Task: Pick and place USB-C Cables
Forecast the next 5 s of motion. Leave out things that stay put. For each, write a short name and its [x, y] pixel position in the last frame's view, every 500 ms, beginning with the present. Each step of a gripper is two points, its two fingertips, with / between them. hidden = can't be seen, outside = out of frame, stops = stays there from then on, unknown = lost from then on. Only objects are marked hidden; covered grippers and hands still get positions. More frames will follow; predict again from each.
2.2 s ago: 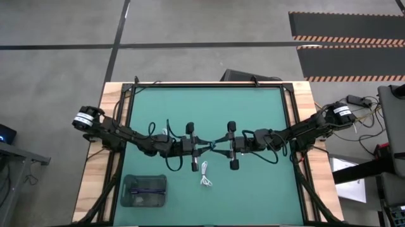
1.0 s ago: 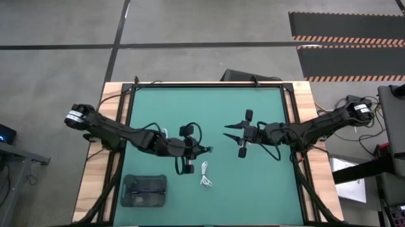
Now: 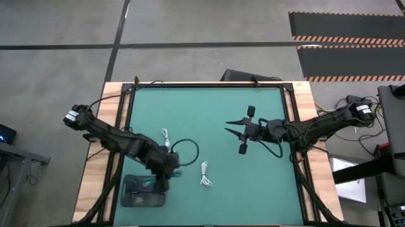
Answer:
teal coiled cable: [162, 178] [144, 182] hidden hidden hidden hidden hidden hidden hidden hidden hidden
robot's left gripper: [169, 177]/[169, 178] [153, 183]/[152, 184] [150, 186]/[150, 186] [150, 185]/[149, 186] [151, 185]/[150, 185] stops

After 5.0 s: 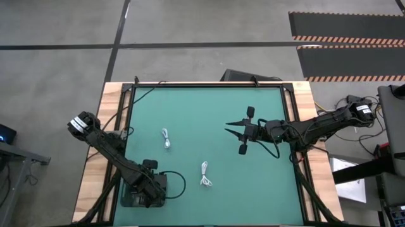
robot's left gripper: [153, 185]/[153, 185] [153, 184]/[153, 185] [152, 184]/[152, 185] [152, 184]/[152, 186] [153, 184]/[153, 187] [157, 186]/[157, 189] [173, 163]/[174, 164] [177, 141]/[178, 142] [177, 135]/[178, 135] [174, 135]/[176, 135] [170, 137]/[173, 137]
robot's right gripper: [225, 128]/[226, 124] [225, 128]/[226, 124] [225, 128]/[226, 124] [225, 128]/[226, 124] [225, 128]/[226, 124] [225, 128]/[226, 125] [225, 129]/[226, 125] [228, 132]/[228, 129] [236, 130]/[236, 127] [240, 129]/[240, 126] [240, 129]/[241, 126]

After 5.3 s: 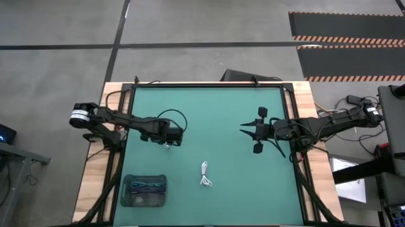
white coiled cable: [166, 138] [166, 138] [166, 138] [166, 138] [165, 138] [164, 137] hidden hidden [186, 157] [176, 181] [165, 185]
robot's left gripper: [162, 138]/[168, 139] [164, 138]/[170, 139] [163, 137]/[168, 138] [162, 137]/[168, 138] [165, 136]/[166, 136] [165, 135]/[166, 135] [173, 131]/[174, 132] [186, 138]/[187, 139] [187, 157]/[187, 158] [179, 180]/[178, 181] [163, 181]/[163, 183]

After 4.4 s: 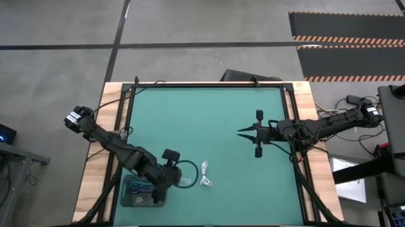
white coiled cable: [178, 180] [167, 185] [153, 186] [151, 187] [149, 188] [147, 187] [146, 187] [145, 187] [145, 187] hidden hidden
robot's left gripper: [179, 178]/[179, 179] [167, 184]/[167, 185] [152, 185]/[152, 186] [148, 189]/[148, 190] [148, 189]/[148, 190] [147, 188]/[147, 189] [147, 188]/[147, 189] [147, 187]/[147, 188] stops

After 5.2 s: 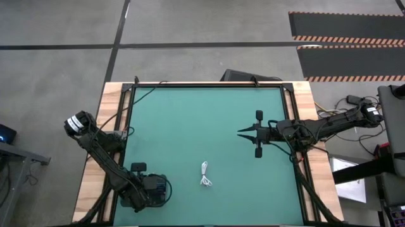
robot's left gripper: [145, 185]/[145, 188] [145, 184]/[145, 191] [152, 186]/[152, 192] [166, 178]/[168, 184] [180, 157]/[180, 163] [188, 148]/[188, 155] [188, 143]/[189, 149] stops
robot's right gripper: [238, 134]/[238, 132] [238, 134]/[238, 132] [238, 134]/[238, 132] [238, 134]/[238, 132] [237, 136]/[237, 134] [230, 146]/[230, 144] [224, 152]/[224, 150] [218, 157]/[218, 156] [212, 161]/[211, 159] [204, 166]/[204, 165] [204, 167]/[202, 164]

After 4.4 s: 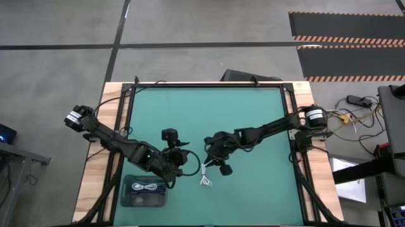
white coiled cable: [205, 175] [205, 175] [205, 175] [205, 175] [205, 175] [205, 175] [204, 176] [201, 177] [200, 173] [200, 162] [200, 146]
robot's left gripper: [189, 143]/[189, 149] [188, 142]/[189, 148] [188, 141]/[190, 148] [189, 139]/[190, 145] [189, 139]/[190, 145] [189, 139]/[190, 145] [189, 138]/[190, 145] [189, 138]/[190, 145] [190, 138]/[191, 145] [193, 145]/[194, 151] [198, 141]/[200, 147]
robot's right gripper: [205, 166]/[204, 164] [203, 167]/[202, 164] [204, 167]/[200, 160] [204, 168]/[201, 160] [204, 168]/[201, 161] [204, 168]/[200, 161] [202, 171]/[199, 164] [201, 168]/[200, 167] [201, 163]/[201, 163] [204, 151]/[204, 151] [208, 141]/[208, 141]

